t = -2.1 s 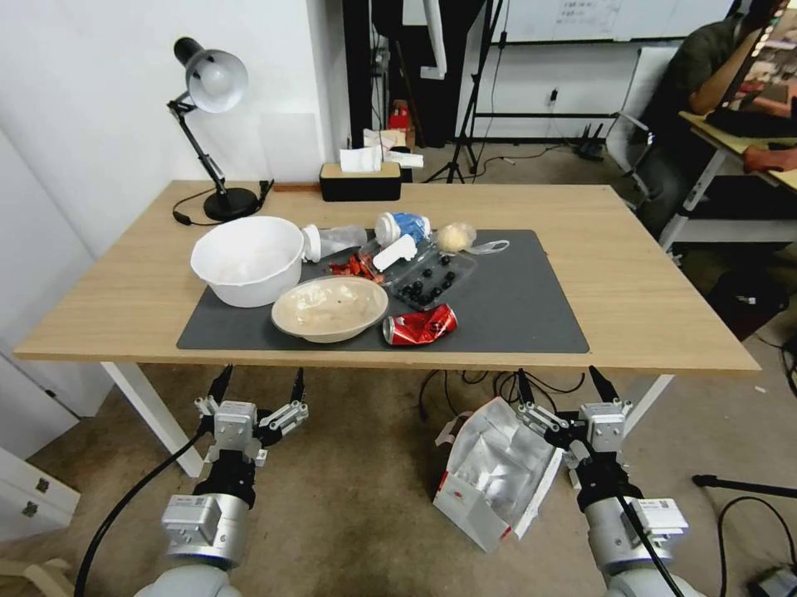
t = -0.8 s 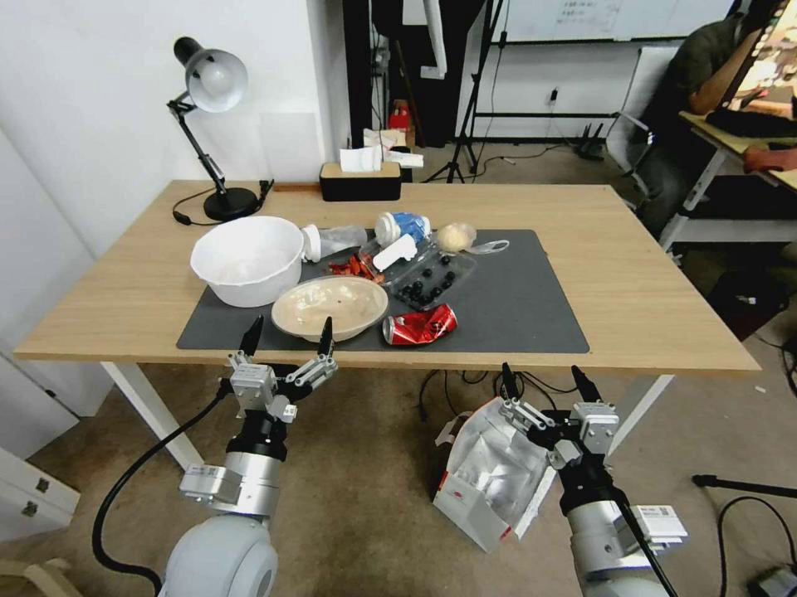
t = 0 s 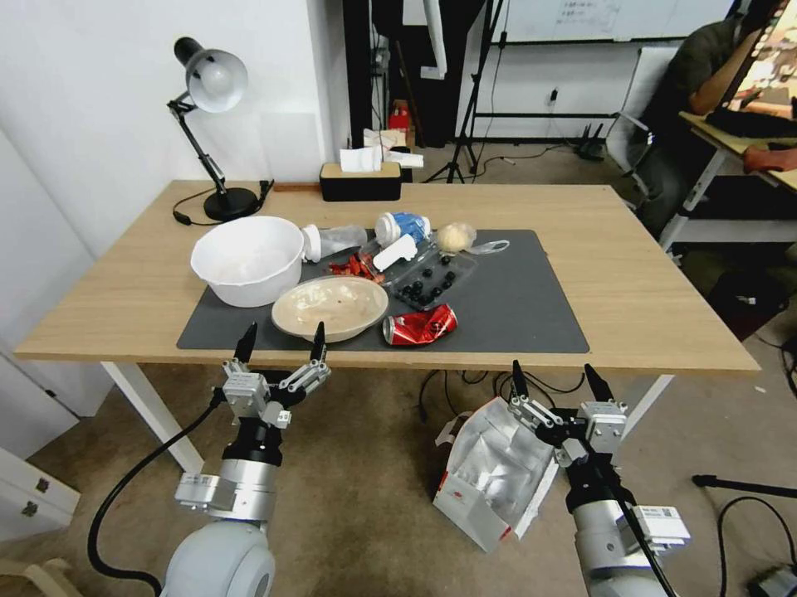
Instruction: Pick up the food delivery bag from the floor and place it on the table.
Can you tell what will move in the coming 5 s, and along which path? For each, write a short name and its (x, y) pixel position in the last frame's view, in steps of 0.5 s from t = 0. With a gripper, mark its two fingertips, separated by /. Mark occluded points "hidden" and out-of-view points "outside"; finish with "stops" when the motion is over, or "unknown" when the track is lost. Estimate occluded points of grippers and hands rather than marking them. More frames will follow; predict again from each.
white and red food delivery bag: (497, 474) (497, 474) (497, 471) (498, 467) (500, 465) (501, 461) (501, 458) (502, 454) (505, 451) (506, 448) (508, 444)

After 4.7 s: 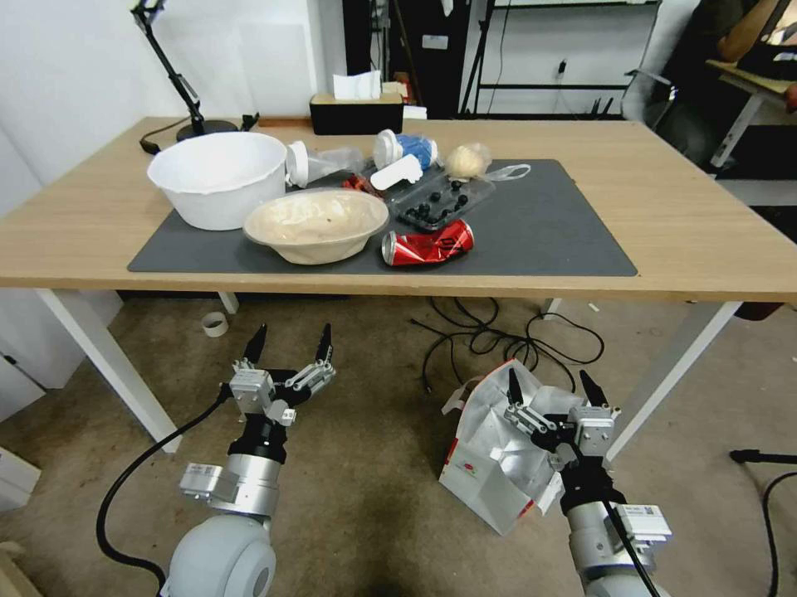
white and red food delivery bag: (507, 446) (509, 443) (512, 439) (515, 435) (518, 430) (521, 426) (524, 421) (527, 417) (530, 412) stops
robot's right gripper: (579, 371)/(511, 371) (578, 370)/(510, 370) (578, 372)/(511, 372) (578, 371)/(510, 371) (576, 372)/(509, 371) (576, 372)/(508, 371) (577, 372)/(510, 371) (578, 372)/(510, 372) (577, 372)/(510, 372) (576, 371)/(509, 371) (662, 373)/(583, 366)

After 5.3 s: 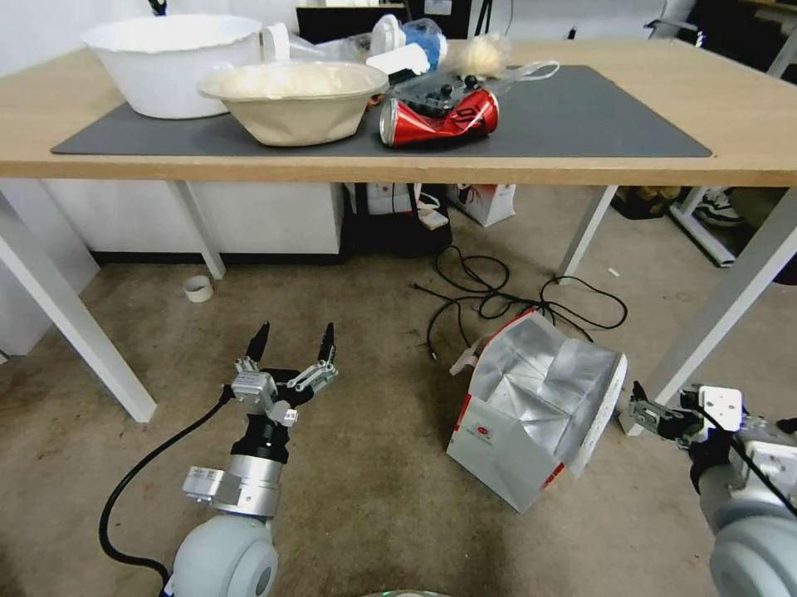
white and red food delivery bag: (532, 409) (532, 409) (532, 409) (532, 409) (532, 409) (532, 409) (535, 411) (532, 410) (523, 410) (507, 426) (490, 453)
robot's left gripper: (269, 324)/(330, 326) (274, 328)/(334, 329) (284, 330)/(343, 331) (279, 330)/(338, 331) (278, 332)/(338, 332) (278, 333)/(337, 334) (273, 331)/(334, 331) (273, 330)/(334, 329) (272, 329)/(333, 328) stops
robot's right gripper: (719, 392)/(636, 381) (666, 376)/(601, 370) (670, 382)/(606, 376) (634, 389)/(575, 386) (628, 402)/(571, 398) (618, 403)/(573, 400) (602, 403)/(588, 403) (579, 378)/(578, 378) (535, 332)/(535, 332) (492, 366)/(492, 366) (469, 395)/(469, 395)

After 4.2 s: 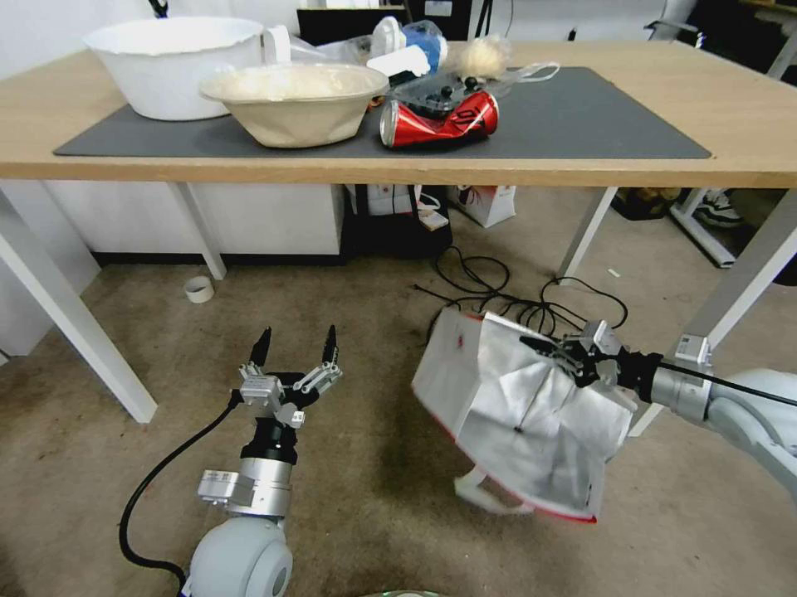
white and red food delivery bag: (518, 410) (500, 437) (482, 464) (468, 486) (467, 492) (468, 494) stops
robot's right gripper: (523, 339)/(523, 340) (476, 373)/(476, 373) (469, 396)/(469, 397) (469, 403)/(469, 403) (468, 408)/(468, 408) (467, 412)/(467, 412) (467, 413)/(467, 413) (466, 418)/(466, 418) stops

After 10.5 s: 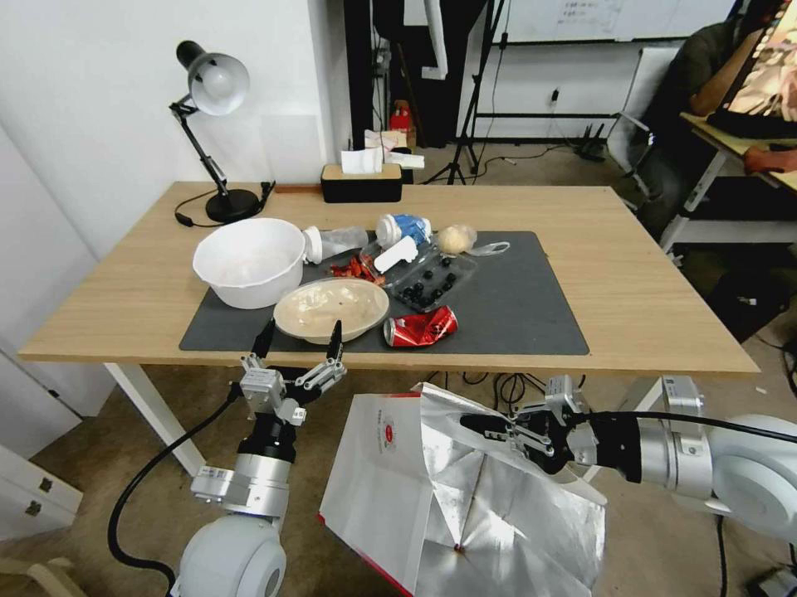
white and red food delivery bag: (466, 502) (465, 496) (464, 490) (470, 428) (476, 366) (494, 292) (570, 228) (602, 221) (604, 230) (602, 238) (600, 245)
robot's left gripper: (275, 321)/(338, 323) (274, 320)/(337, 322) (271, 318)/(335, 321) (269, 316)/(333, 319) stops
robot's right gripper: (465, 423)/(465, 423) (464, 423)/(464, 423) (469, 400)/(469, 401) (497, 314)/(496, 314) (508, 273)/(508, 273) (553, 186)/(553, 186) (638, 140)/(638, 140) (680, 164)/(680, 164) (679, 218)/(679, 218) (694, 228)/(694, 228) (695, 226)/(695, 226)

